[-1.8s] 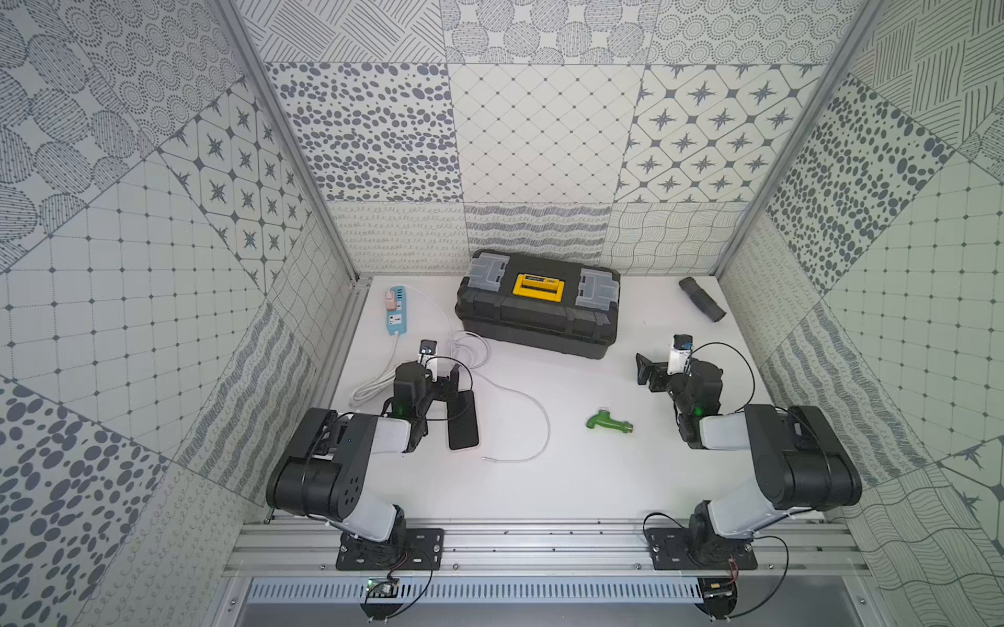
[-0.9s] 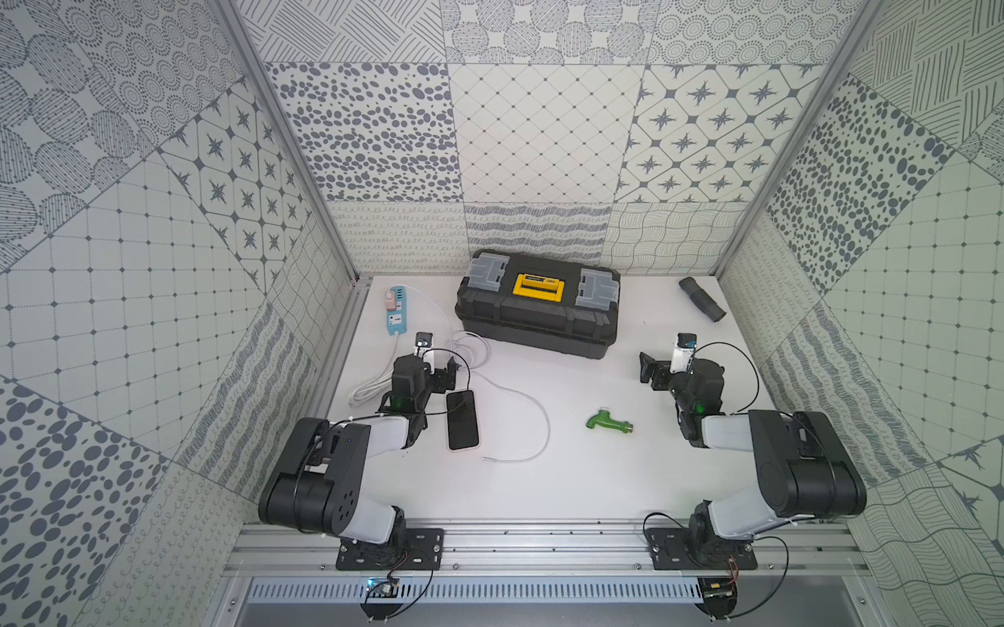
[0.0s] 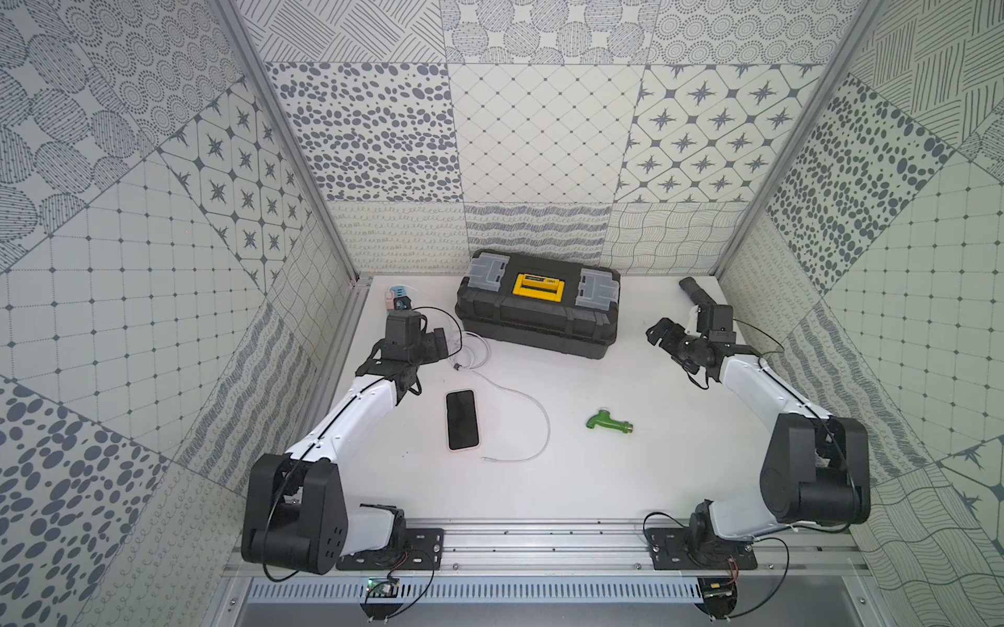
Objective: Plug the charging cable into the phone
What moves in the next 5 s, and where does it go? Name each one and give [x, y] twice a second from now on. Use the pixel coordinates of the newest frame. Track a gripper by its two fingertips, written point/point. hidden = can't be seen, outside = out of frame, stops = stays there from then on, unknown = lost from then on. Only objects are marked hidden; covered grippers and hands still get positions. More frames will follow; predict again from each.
white charging cable: [505, 390] [505, 390] [505, 390] [505, 390] [505, 390] [505, 390] [505, 390] [504, 391] [504, 394] [499, 374] [496, 352]
robot's left gripper: [401, 343]/[438, 336] [409, 360]/[446, 351] [429, 378]/[467, 374] [436, 387]/[472, 384] [439, 396]/[475, 393] [439, 403]/[475, 399] [443, 407]/[479, 404] [443, 408]/[479, 405] [448, 411]/[481, 409] [478, 406]/[504, 408] [487, 394]/[517, 390]
robot's right gripper: [649, 332]/[676, 353] [627, 327]/[654, 346] [599, 342]/[631, 353] [551, 386]/[586, 383] [539, 410]/[561, 401] [540, 419]/[555, 412] [541, 422]/[559, 412] [539, 439]/[556, 429] [543, 427]/[544, 427] [528, 366]/[530, 366] [529, 343]/[531, 343]

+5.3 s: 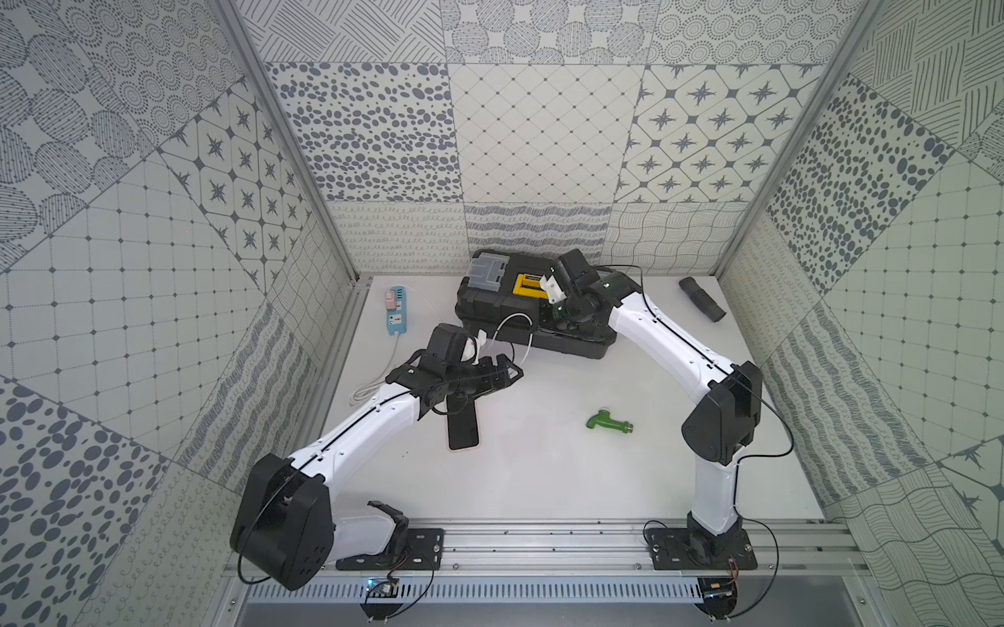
white charging cable: [499, 343] [500, 339] [500, 335] [500, 335] [500, 335] [510, 368] stops
robot's left gripper: [493, 385]/[521, 373] [502, 377]/[526, 356] [506, 337]/[534, 329] [500, 356]/[528, 362] [508, 367]/[510, 368] [511, 365]/[511, 365] [492, 365]/[512, 367] [476, 372]/[503, 372] [469, 374]/[498, 373] [459, 378]/[493, 377] [450, 379]/[486, 377]
robot's right gripper: [532, 329]/[533, 330] [538, 313]/[539, 313] [544, 310]/[545, 310] [542, 310]/[544, 310] [543, 307]/[544, 308] [545, 312]/[565, 322] [550, 358]/[574, 362] [547, 439]/[565, 410] [557, 437]/[558, 403] [558, 436]/[556, 404] [556, 412]/[556, 407]

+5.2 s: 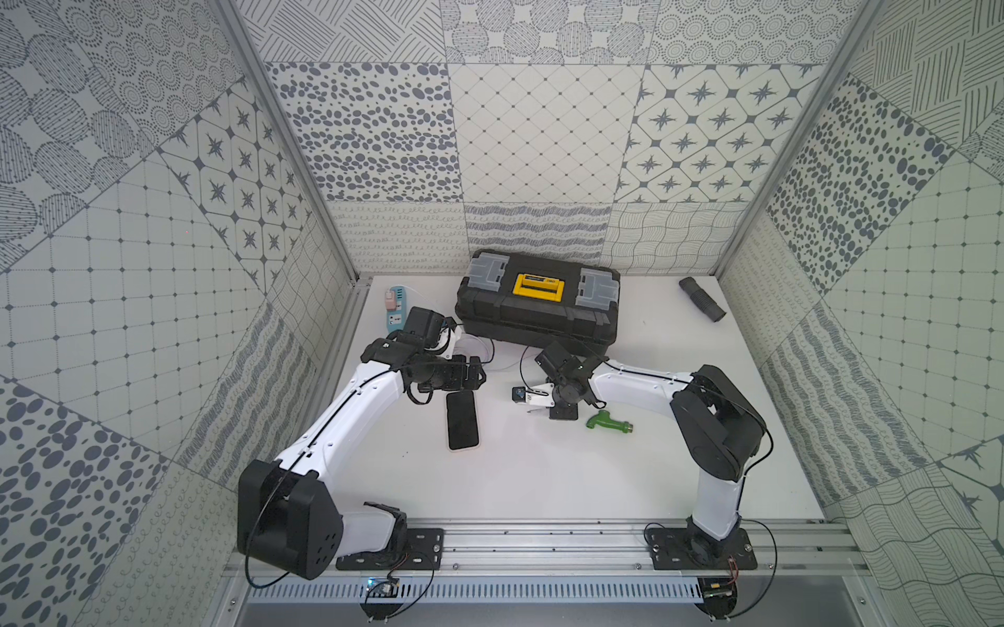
robot's left gripper: [448, 381]/[484, 378] [448, 388]/[483, 381] [448, 393]/[483, 385] [444, 392]/[480, 384] [445, 394]/[480, 386] [479, 372]/[502, 361] [506, 340]/[517, 332] [515, 334]/[518, 330] [517, 331]/[518, 330] [511, 321]/[512, 319] [507, 316]/[508, 315]
robot's right gripper: [552, 406]/[552, 405] [539, 404]/[539, 403] [543, 425]/[546, 400] [531, 409]/[532, 406] [526, 399]/[527, 397] [521, 345]/[522, 344] [515, 344]/[515, 343] [515, 339]/[516, 338] [516, 339]/[517, 338] [522, 325]/[545, 311] [519, 342]/[538, 323]

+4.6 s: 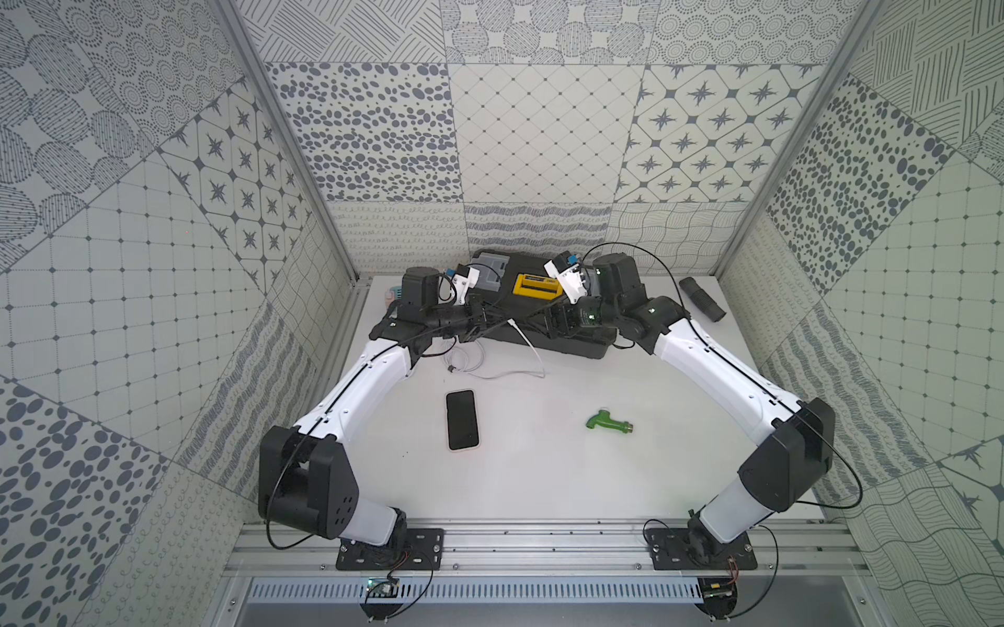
robot's left gripper: [510, 316]/[511, 315] [506, 318]/[508, 317] [505, 321]/[506, 320] [507, 322]/[508, 321] [506, 322]/[507, 321] [505, 322]/[507, 321] [491, 331]/[514, 314] [459, 363]/[490, 342] [443, 415]/[482, 402] [437, 429]/[476, 421] [443, 429]/[481, 424]
robot's right gripper: [524, 321]/[548, 306] [523, 340]/[538, 324] [520, 342]/[532, 329] [507, 342]/[517, 331] [508, 343]/[514, 335] [511, 339]/[513, 338] [515, 345]/[517, 343] [535, 358]/[537, 357] stops

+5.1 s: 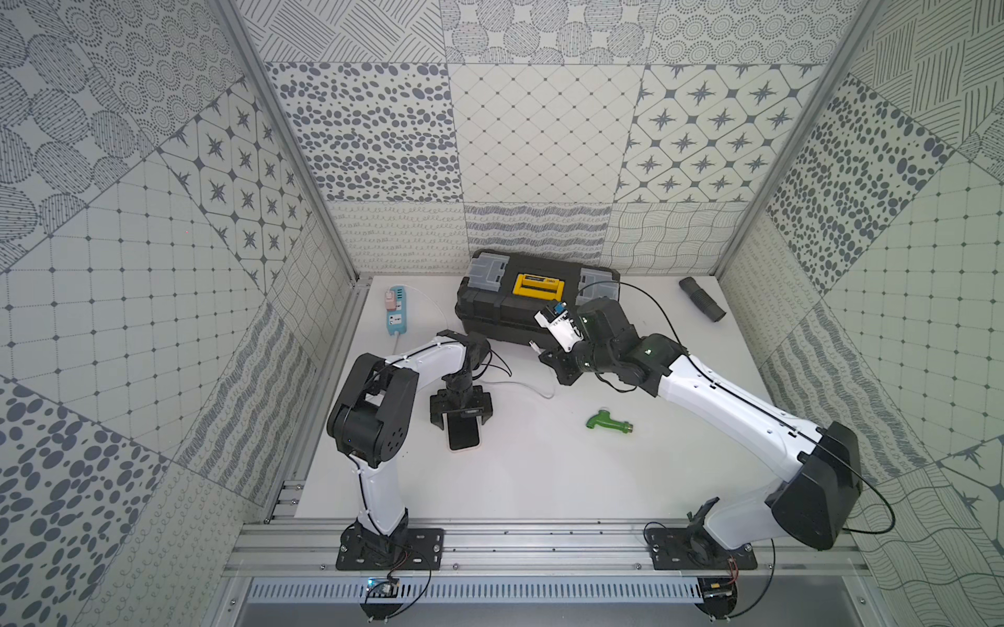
black smartphone: [463, 419] [469, 420] [468, 417] [470, 397] [474, 386] [477, 377] [479, 370] stops
robot's left gripper: [444, 428]/[482, 423] [454, 427]/[486, 422] [452, 426]/[483, 419] [458, 402]/[487, 392] [461, 393]/[489, 380] [467, 385]/[492, 368] [472, 380]/[495, 360] [478, 380]/[498, 357] stops
robot's right gripper: [540, 359]/[541, 358] [542, 361]/[544, 360] [540, 358]/[542, 357] [533, 369]/[535, 367] [529, 380]/[530, 378] [531, 389]/[533, 386] [530, 400]/[530, 398] [527, 402]/[528, 400] [522, 396]/[523, 394] stops

